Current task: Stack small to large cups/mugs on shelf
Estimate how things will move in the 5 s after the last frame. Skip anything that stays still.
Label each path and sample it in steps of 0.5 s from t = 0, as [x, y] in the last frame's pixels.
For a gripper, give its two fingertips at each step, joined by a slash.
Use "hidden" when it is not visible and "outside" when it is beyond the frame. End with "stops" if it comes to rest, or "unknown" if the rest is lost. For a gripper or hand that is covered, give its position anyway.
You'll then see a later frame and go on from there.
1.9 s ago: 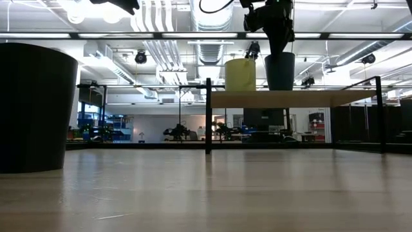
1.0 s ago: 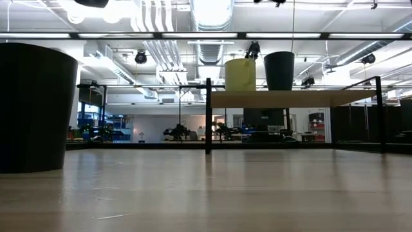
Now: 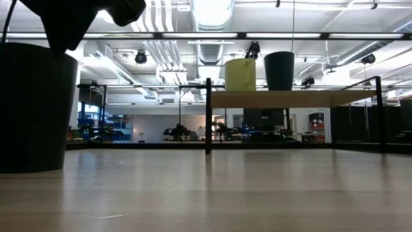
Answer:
tall black cup: [31, 108] [63, 103] [108, 101] [201, 106] [243, 106] [228, 113] [231, 117] [232, 118] stops
robot's left gripper: [61, 46]/[72, 41] [66, 49]/[66, 49] [120, 39]/[120, 39] [211, 56]/[211, 56] [241, 62]/[241, 62] [231, 69]/[231, 69] [236, 72]/[236, 72] [242, 75]/[244, 73] [247, 36]/[250, 30] outside outside
robot's right gripper: outside outside outside outside outside outside outside outside outside outside/[254, 0] [246, 26]/[244, 29]

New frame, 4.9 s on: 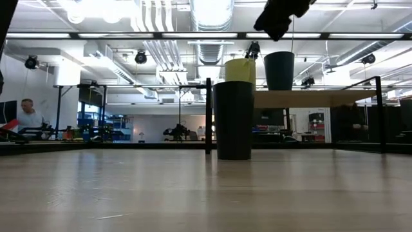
tall black cup: [234, 120] [234, 120] [234, 120] [234, 120] [235, 120] [235, 121] [253, 119] [300, 87] [325, 61] [330, 52] [334, 59]
robot's right gripper: [257, 25]/[256, 28] [225, 52]/[222, 57] [229, 77]/[227, 80] [228, 74]/[227, 76] [231, 78]/[230, 81] [230, 90]/[229, 92] [239, 97]/[239, 97] [291, 57]/[291, 57] [328, 32]/[328, 32] [323, 34]/[323, 34] [326, 41]/[326, 41]

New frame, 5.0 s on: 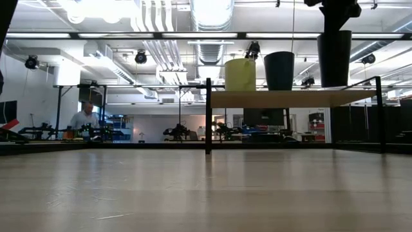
tall black cup: [334, 59] [335, 61] [328, 65] stops
robot's right gripper: [326, 41]/[326, 41] [325, 44]/[325, 44] [317, 51]/[317, 51] [318, 52]/[319, 52] [318, 51]/[320, 52] [319, 49]/[321, 49] [309, 14]/[311, 15] outside outside outside outside

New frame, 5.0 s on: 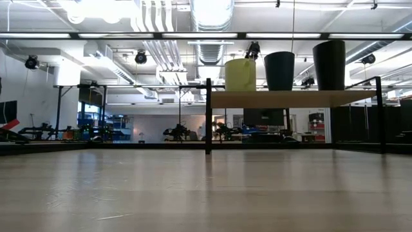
robot's left gripper: outside outside outside outside outside outside outside [92, 5]/[92, 5] [93, 10]/[93, 10] [93, 12]/[93, 12] [94, 16]/[94, 16]
robot's right gripper: outside outside outside outside outside outside outside [338, 13]/[338, 13] [337, 12]/[337, 12] [333, 27]/[333, 27] [333, 25]/[333, 25]

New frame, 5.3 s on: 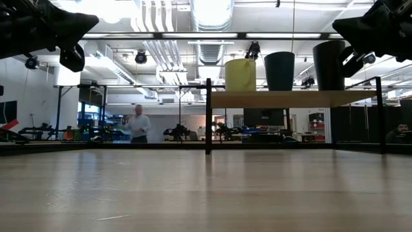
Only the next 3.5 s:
robot's left gripper: [94, 16]/[94, 16] [95, 17]/[95, 17] [98, 30]/[98, 30] stops

